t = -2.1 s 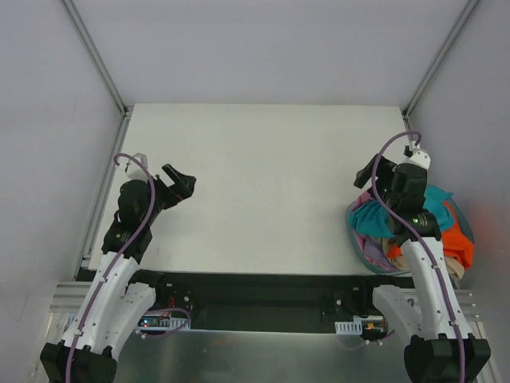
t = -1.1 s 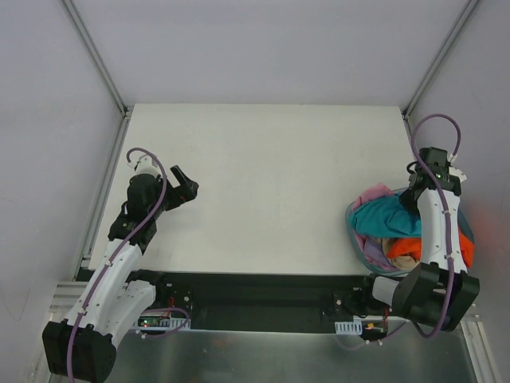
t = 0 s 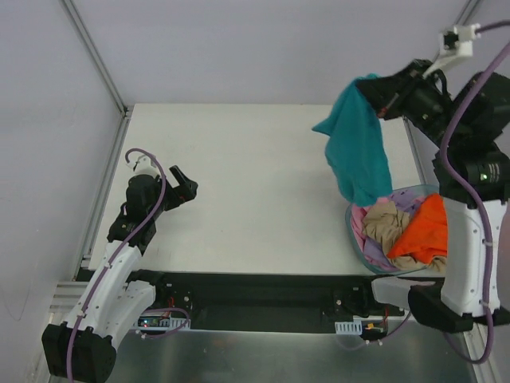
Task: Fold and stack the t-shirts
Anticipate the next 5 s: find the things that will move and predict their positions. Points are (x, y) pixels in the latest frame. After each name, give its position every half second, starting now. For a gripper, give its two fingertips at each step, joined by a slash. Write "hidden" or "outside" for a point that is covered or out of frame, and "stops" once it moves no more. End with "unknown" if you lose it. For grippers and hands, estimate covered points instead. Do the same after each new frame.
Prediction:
teal t-shirt: (356, 144) (257, 157) (271, 197) (271, 197) (271, 197) (266, 196) (259, 195) (242, 176) (250, 180) (235, 188) (243, 190)
robot's left gripper: (171, 192)/(195, 183) (163, 195)/(186, 182) (167, 210)/(190, 194) (189, 207)/(210, 192) (206, 190)/(224, 179) (218, 185)/(231, 178) (229, 181)/(230, 180) (202, 139)/(202, 138) (143, 122)/(144, 122) (176, 126)/(196, 116) (185, 203)/(207, 192)
robot's right gripper: (359, 82)/(359, 82) (303, 109)/(306, 109) (291, 166)/(317, 162) (244, 240)/(261, 226) (242, 255)/(255, 243) (258, 241)/(258, 241) (276, 208)/(276, 208) (332, 144)/(332, 144) (399, 107)/(399, 107) (332, 152)/(332, 152) (319, 184)/(319, 184)

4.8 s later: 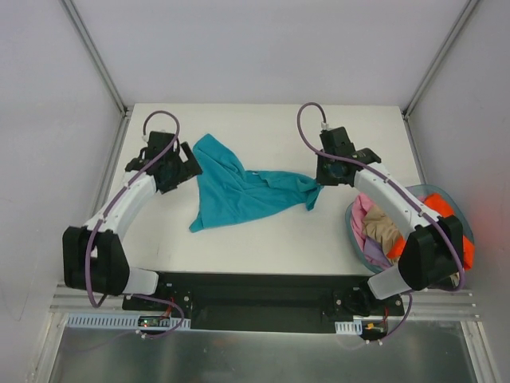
teal t-shirt: (243, 190) (243, 190) (243, 190) (246, 189) (247, 179) (250, 143) (256, 100) (264, 120) (267, 141) stops
robot's left gripper: (177, 185)/(200, 172) (198, 222)/(213, 213) (207, 219)/(210, 217) (210, 197)/(211, 196) (152, 113)/(152, 113) (148, 47)/(149, 46) (123, 26)/(123, 26) (156, 214)/(175, 197) (159, 199)/(180, 179) (176, 173)/(189, 161) (181, 171)/(189, 163)
robot's right gripper: (320, 182)/(320, 182) (318, 189)/(318, 189) (319, 189)/(319, 189) (320, 182)/(320, 182) (380, 123)/(380, 123) (366, 54)/(366, 54) (386, 38)/(386, 38) (311, 213)/(333, 214) (298, 198)/(326, 196) (299, 193)/(324, 193) (302, 192)/(328, 193)

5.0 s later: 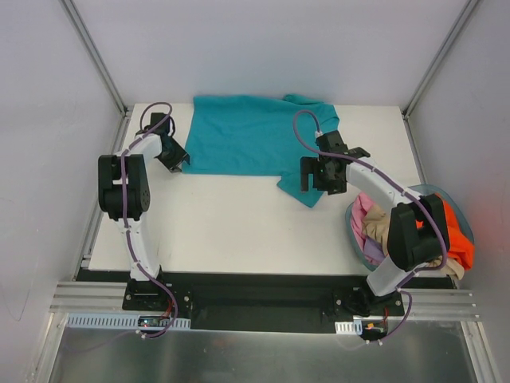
teal t-shirt: (267, 141) (267, 144) (265, 147) (259, 177) (255, 182) (257, 173) (257, 171) (257, 171) (257, 171) (257, 171) (257, 184)
robot's left gripper: (182, 169)/(188, 164) (185, 171)/(186, 170) (184, 176)/(184, 175) (174, 216)/(175, 215) (173, 212)/(174, 211) (177, 183)/(177, 182) (168, 180)/(185, 160) (191, 179)/(211, 162) (193, 184)/(213, 167) (194, 184)/(214, 168) (188, 206)/(209, 189)
robot's right gripper: (302, 192)/(327, 193) (292, 201)/(313, 199) (299, 204)/(312, 202) (308, 240)/(308, 240) (313, 222)/(313, 222) (312, 180)/(312, 180) (302, 167)/(326, 166) (298, 188)/(323, 186) (288, 180)/(312, 177) (290, 188)/(314, 185) (291, 213)/(315, 211)

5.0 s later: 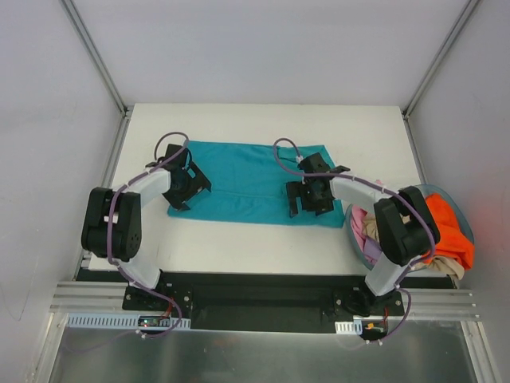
teal t-shirt: (257, 185) (249, 210) (249, 211) (249, 211) (249, 211) (249, 211) (249, 211) (250, 215) (250, 223) stops
robot's left gripper: (188, 208)/(208, 192) (176, 232)/(198, 214) (163, 173)/(183, 157) (167, 162)/(181, 153) (173, 166)/(176, 164) (176, 166)/(177, 166) (177, 167)/(177, 167) (174, 172)/(175, 172) (170, 192)/(170, 192) (165, 199)/(167, 198) (160, 207)/(183, 191)
robot's right gripper: (291, 216)/(315, 214) (294, 232)/(320, 227) (289, 172)/(313, 170) (291, 176)/(314, 173) (289, 177)/(310, 173) (297, 180)/(298, 180) (300, 182)/(300, 182) (304, 185)/(304, 185) (316, 210)/(316, 210) (316, 225)/(319, 225) (298, 233)/(323, 228)

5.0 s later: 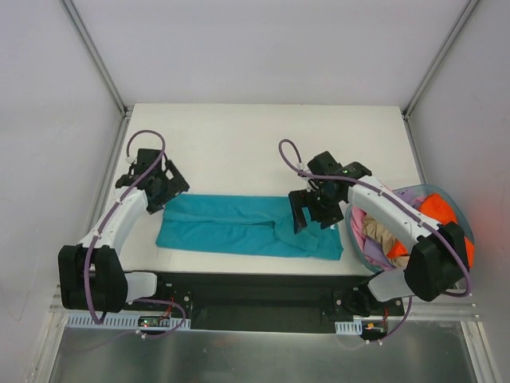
teal t-shirt: (250, 227) (251, 222) (255, 208) (258, 198) (260, 194) (260, 194) (260, 194) (260, 194) (261, 190) (261, 176) (262, 167)
robot's left gripper: (163, 206)/(186, 190) (184, 212)/(208, 200) (203, 218)/(225, 205) (247, 233)/(271, 223) (260, 240)/(287, 235) (230, 240)/(257, 237) (220, 260)/(237, 258) (230, 258)/(231, 258) (232, 259)/(232, 259) (236, 208)/(237, 208) (238, 173)/(239, 173)
robot's right gripper: (295, 232)/(320, 227) (284, 231)/(308, 235) (277, 178)/(298, 187) (254, 145)/(271, 158) (257, 123)/(274, 133) (284, 150)/(307, 154) (277, 253)/(301, 249) (280, 265)/(291, 263) (285, 265)/(285, 265) (283, 211)/(283, 211) (284, 176)/(284, 176)

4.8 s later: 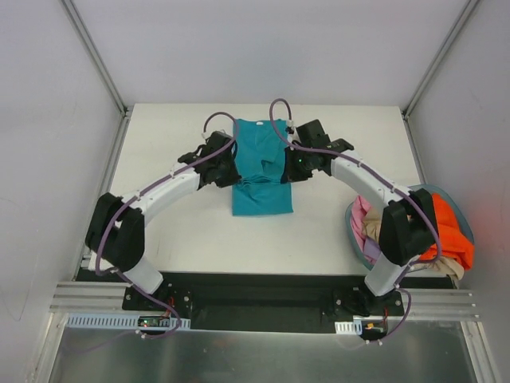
teal t-shirt: (262, 168) (262, 165) (261, 164) (261, 164) (261, 164) (260, 172) (259, 185) (260, 193) (261, 187) (261, 178) (261, 170)
robot's left gripper: (238, 181)/(238, 181) (240, 168)/(242, 167) (226, 170)/(250, 164) (215, 210)/(237, 201) (226, 208)/(238, 203) (235, 205)/(235, 205) (229, 219)/(230, 219) (225, 209)/(225, 209) (227, 178)/(227, 178) (228, 161)/(228, 161) (226, 155)/(236, 147)
robot's right gripper: (283, 182)/(283, 182) (285, 173)/(285, 173) (277, 172)/(298, 176) (281, 202)/(302, 207) (285, 207)/(293, 210) (288, 209)/(288, 209) (289, 227)/(289, 227) (295, 214)/(295, 214) (297, 177)/(297, 177) (291, 155)/(291, 155) (283, 145)/(291, 148)

